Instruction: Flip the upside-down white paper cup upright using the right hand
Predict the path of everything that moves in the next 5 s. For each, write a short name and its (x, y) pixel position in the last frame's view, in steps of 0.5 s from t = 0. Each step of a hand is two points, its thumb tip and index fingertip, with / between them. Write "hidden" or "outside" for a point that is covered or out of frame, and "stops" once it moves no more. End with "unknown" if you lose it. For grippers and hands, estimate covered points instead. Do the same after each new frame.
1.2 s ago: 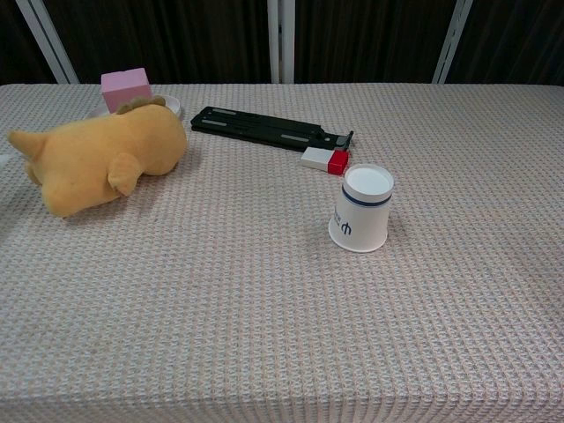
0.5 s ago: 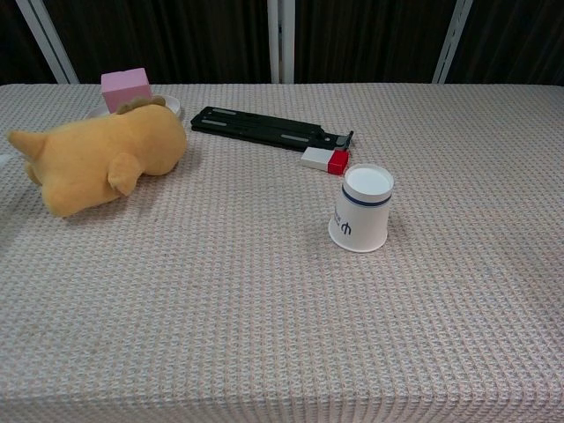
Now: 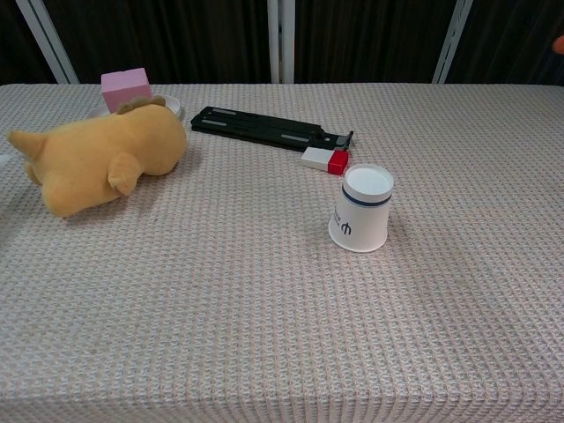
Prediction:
white paper cup: (361, 208) (361, 208) (361, 208) (361, 208) (372, 203) (386, 177) (430, 182) (445, 201) (441, 197) (440, 196) (434, 192)
right robot hand: (562, 163)/(553, 46) (448, 207)/(367, 114) (395, 226)/(309, 152) (388, 225)/(321, 172) (389, 210)/(353, 178) (407, 180)/(382, 141) (454, 182)/(435, 142) (473, 211)/(443, 120) (490, 217)/(431, 121) (449, 219)/(389, 135) (435, 216)/(389, 157)

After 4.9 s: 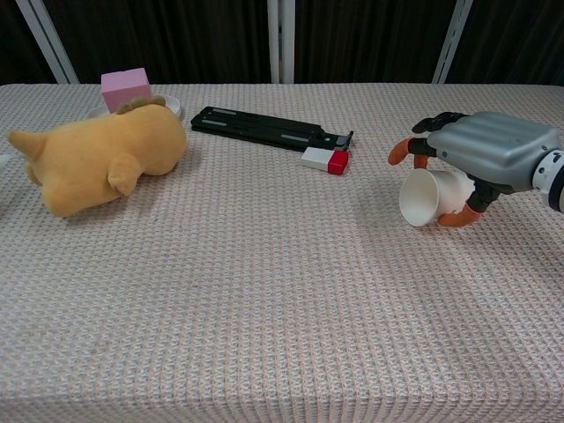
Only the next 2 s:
white paper cup: (438, 196) (409, 166) (404, 164) (415, 187) (425, 190)
right robot hand: (439, 220)/(390, 161) (408, 189)/(379, 130) (404, 178)/(389, 121) (412, 206)/(401, 134) (418, 219)/(410, 122)

